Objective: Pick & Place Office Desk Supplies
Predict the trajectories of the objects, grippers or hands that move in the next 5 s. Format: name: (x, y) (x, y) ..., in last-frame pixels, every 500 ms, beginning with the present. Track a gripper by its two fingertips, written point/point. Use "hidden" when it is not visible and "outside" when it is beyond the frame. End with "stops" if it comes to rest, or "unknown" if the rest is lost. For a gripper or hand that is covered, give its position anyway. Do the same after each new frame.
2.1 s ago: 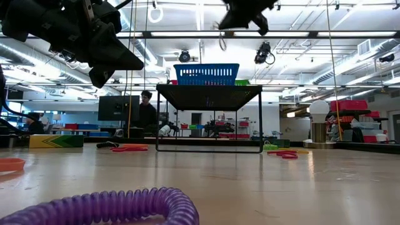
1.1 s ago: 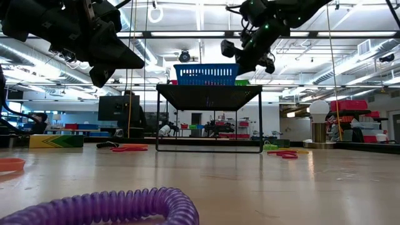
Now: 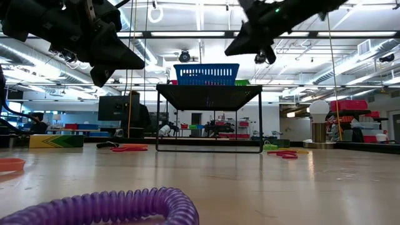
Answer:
blue coil keychain: hidden hidden hidden hidden hidden (351, 126) (331, 141) (310, 156) (308, 155) (311, 149) (295, 128)
robot's left gripper: (143, 66)/(143, 65) (156, 49)/(157, 49) (139, 72)/(139, 71) (150, 85)/(150, 84) (150, 95)/(150, 95) stops
robot's right gripper: (225, 53)/(225, 54) (246, 47)/(246, 48) (296, 60)/(296, 60) outside outside (359, 129)/(360, 131) (293, 151)/(298, 153) (293, 156)/(303, 159) (300, 153)/(307, 157) (296, 137)/(292, 136) (298, 126)/(288, 119)

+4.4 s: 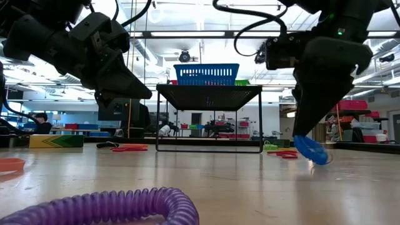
blue coil keychain: (311, 150) (309, 146) (240, 53) (203, 41) (211, 55) hidden hidden hidden hidden hidden hidden
robot's left gripper: (150, 96)/(150, 95) (150, 96)/(150, 96) (149, 97)/(150, 97) (150, 97)/(150, 97) (155, 78)/(155, 78) (166, 38)/(168, 34) (161, 26)/(161, 26) (148, 19)/(148, 19) (48, 52)/(48, 51) (29, 52)/(29, 51) outside
robot's right gripper: (298, 138)/(296, 139) (299, 131)/(288, 123) (238, 44)/(240, 52) (202, 32)/(212, 36) (211, 49)/(212, 49) (206, 43)/(206, 43) (203, 27)/(203, 27) (233, 15)/(234, 16) (242, 19)/(242, 19) (241, 25)/(242, 26) (241, 25)/(242, 26)

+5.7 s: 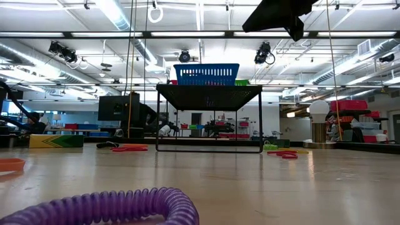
yellow Crayola crayon box: hidden hidden hidden hidden hidden hidden hidden hidden (129, 12) (148, 46) (125, 111)
robot's left gripper: outside outside outside outside outside outside outside outside outside (140, 22)/(140, 22) (126, 82)/(126, 82)

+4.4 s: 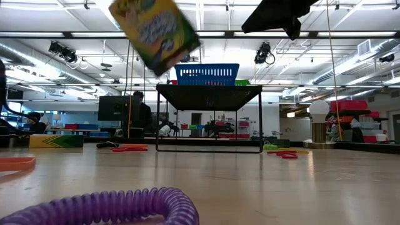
yellow Crayola crayon box: (154, 30) (123, 109) (133, 120) (131, 117) (133, 118) (135, 121) (135, 121) (149, 81) (171, 14) (188, 47) (189, 68)
robot's left gripper: (145, 3)/(144, 3) (126, 76)/(125, 75) (144, 92)/(142, 89) (143, 92)/(136, 80) (141, 92)/(131, 72) (141, 95)/(132, 75) (151, 102)/(145, 89) (139, 62)/(138, 61) (169, 6)/(169, 6) (187, 41)/(187, 41) (188, 64)/(188, 64)
robot's right gripper: (243, 30)/(243, 31) (242, 29)/(243, 30) (242, 29)/(243, 30) (242, 30)/(243, 30) (242, 30)/(243, 30) (242, 30)/(243, 30) (243, 30)/(243, 30) (244, 31)/(244, 32) (240, 29)/(241, 30) (228, 26)/(229, 26) (222, 21)/(222, 22)

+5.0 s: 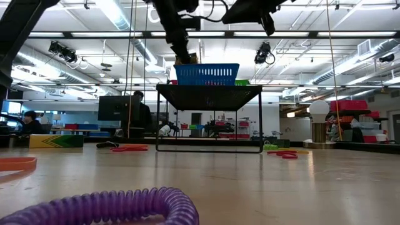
robot's left gripper: (188, 64)/(188, 64) (190, 73)/(190, 73) (191, 72)/(191, 73) (191, 66)/(192, 68) (188, 40)/(190, 39) (174, 56)/(174, 56) (173, 77)/(173, 77) (178, 78)/(179, 77) (182, 80)/(182, 79) stops
robot's right gripper: (222, 21)/(222, 22) (222, 22)/(222, 22) (222, 22)/(223, 22) (222, 22)/(223, 23) (221, 26)/(222, 27) (217, 49)/(218, 51) (208, 74)/(208, 74) (208, 79)/(208, 79) (203, 77)/(203, 78) (200, 74)/(200, 74) (202, 77)/(203, 78)

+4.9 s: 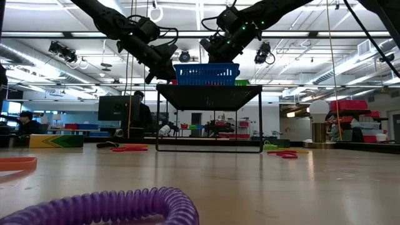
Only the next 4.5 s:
robot's left gripper: (181, 81)/(181, 81) (177, 81)/(178, 80) (172, 73)/(172, 73) (167, 74)/(168, 74) (157, 58)/(157, 58) (164, 50)/(165, 49) (162, 49)/(162, 49) (142, 46)/(142, 45) (135, 47)/(135, 47) (135, 47)/(135, 46)
robot's right gripper: (202, 77)/(202, 77) (202, 77)/(204, 78) (206, 72)/(210, 74) (226, 63)/(227, 63) (229, 58)/(229, 58) (279, 58)/(279, 58) (303, 97)/(303, 98) (297, 137)/(292, 138) (286, 154)/(283, 152) (293, 161)/(293, 161)

